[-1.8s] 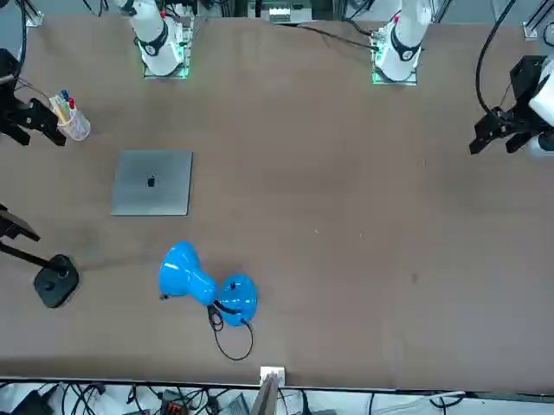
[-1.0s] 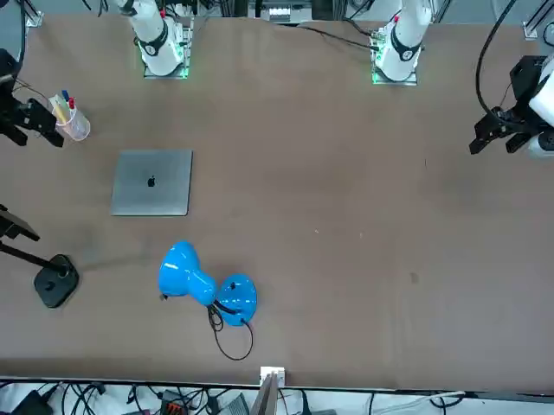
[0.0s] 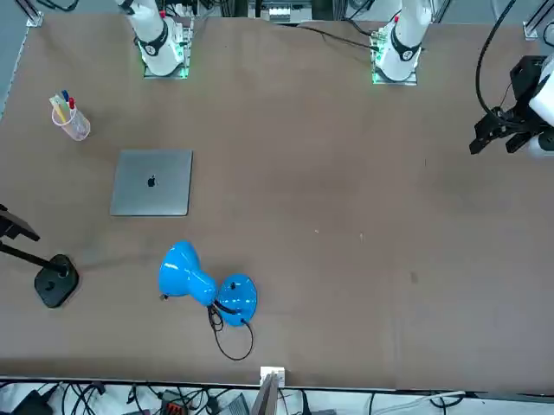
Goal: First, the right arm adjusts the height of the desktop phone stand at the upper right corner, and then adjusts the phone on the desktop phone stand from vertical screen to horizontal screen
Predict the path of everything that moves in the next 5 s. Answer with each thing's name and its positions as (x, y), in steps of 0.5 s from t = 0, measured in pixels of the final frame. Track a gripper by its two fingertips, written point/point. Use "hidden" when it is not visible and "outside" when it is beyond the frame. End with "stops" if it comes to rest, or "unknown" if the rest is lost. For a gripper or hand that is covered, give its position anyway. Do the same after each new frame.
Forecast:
black smartphone: (16, 222) (16, 222) (16, 222) (16, 222) (16, 222) (17, 222) (18, 221) (23, 223) (31, 227) (34, 232) (35, 231)
left gripper: outside outside outside outside outside outside (3, 240)/(0, 249) (11, 243)/(8, 252) (22, 246)/(18, 257) (27, 252)/(22, 262) (29, 254)/(25, 265)

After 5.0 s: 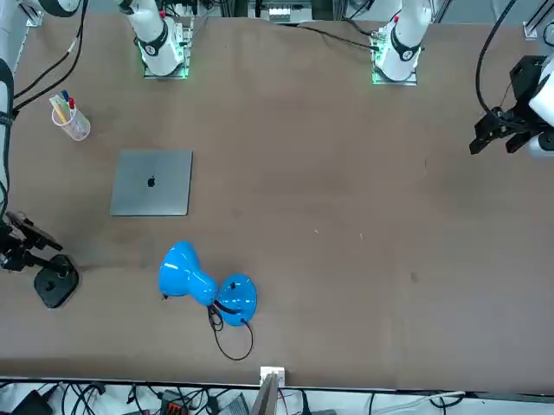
left gripper: (29, 254)/(25, 265) (24, 248)/(18, 263) (33, 245)/(20, 261) (55, 245)/(32, 255) (34, 234)/(23, 251) (29, 229)/(21, 251) (29, 227)/(20, 251) (28, 227)/(21, 249) (28, 227)/(23, 247) (29, 227)/(25, 244) (30, 228)/(26, 243)

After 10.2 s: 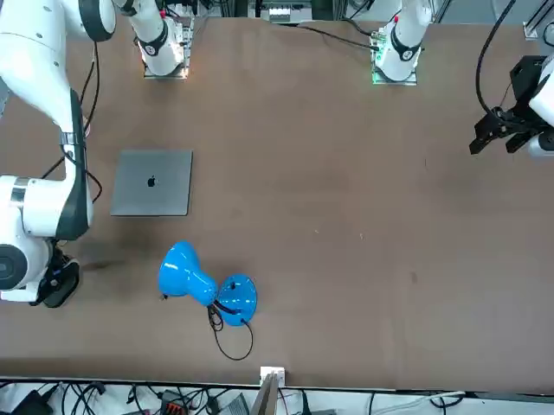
left gripper: (33, 225)/(34, 237) (37, 226)/(31, 237) (44, 228)/(24, 237) (43, 225)/(13, 231) (34, 212)/(1, 214) (43, 183)/(4, 190) (60, 154)/(22, 160) (70, 133)/(33, 136) (71, 118)/(35, 122) (68, 115)/(30, 118) (73, 121)/(36, 125)

